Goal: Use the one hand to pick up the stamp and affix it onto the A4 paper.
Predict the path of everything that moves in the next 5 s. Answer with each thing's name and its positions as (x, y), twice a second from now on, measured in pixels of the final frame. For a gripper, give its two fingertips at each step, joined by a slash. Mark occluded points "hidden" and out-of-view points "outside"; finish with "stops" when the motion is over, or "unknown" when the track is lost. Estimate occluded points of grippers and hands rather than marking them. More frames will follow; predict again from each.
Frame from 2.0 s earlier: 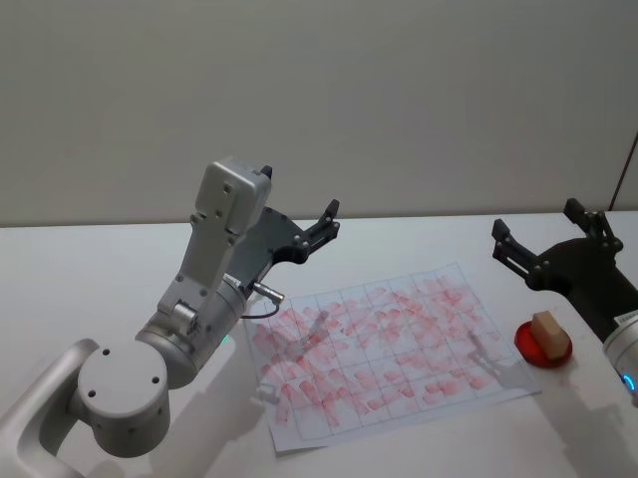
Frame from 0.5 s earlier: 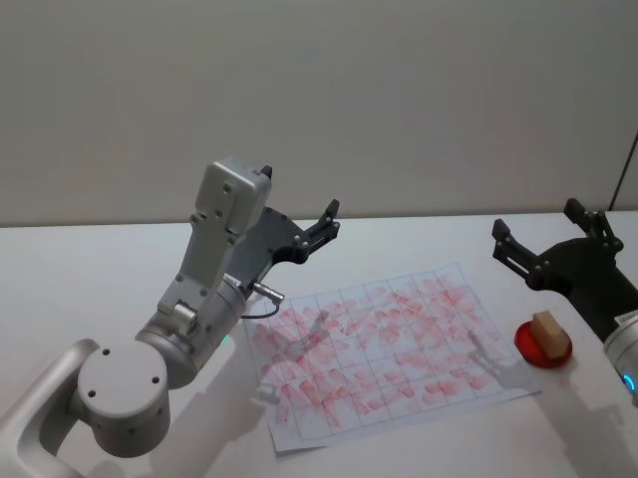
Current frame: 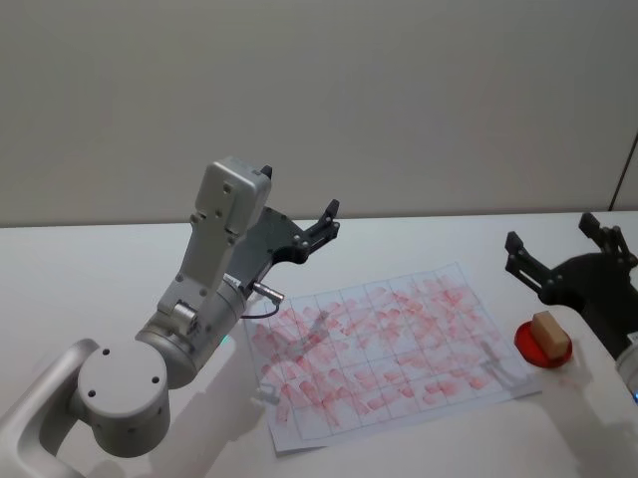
wooden block stamp: (550, 335) (550, 335) (550, 335) (550, 335) (550, 335) (549, 335) (547, 335) (545, 331) (533, 306) (488, 273) (450, 278)
robot's right gripper: (511, 241)/(580, 222) (541, 287)/(615, 274) (547, 326)/(620, 316) (544, 344)/(613, 334) (533, 345)/(598, 332) (519, 342)/(579, 329) (526, 338)/(561, 330) (537, 336)/(550, 333) (529, 309)/(543, 305) (484, 271)/(497, 264) (429, 286)/(441, 279)

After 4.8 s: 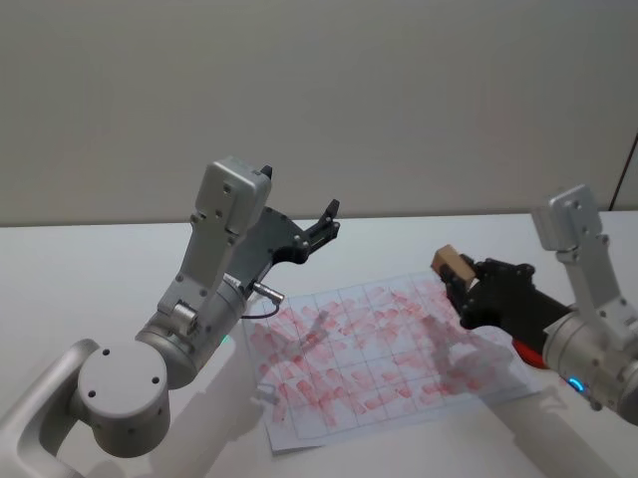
wooden block stamp: (453, 267) (445, 294) (437, 322) (430, 350) (429, 348) (444, 321) (496, 302) (548, 306) (562, 317) (556, 326) (550, 335)
robot's right gripper: (447, 273)/(459, 265) (421, 308)/(432, 301) (423, 338)/(434, 331) (423, 354)/(434, 347) (422, 354)/(433, 347) (429, 328)/(441, 321) (489, 295)/(502, 289) (545, 313)/(560, 308) (555, 321)/(569, 316) (547, 327)/(561, 322) (533, 331)/(564, 321)

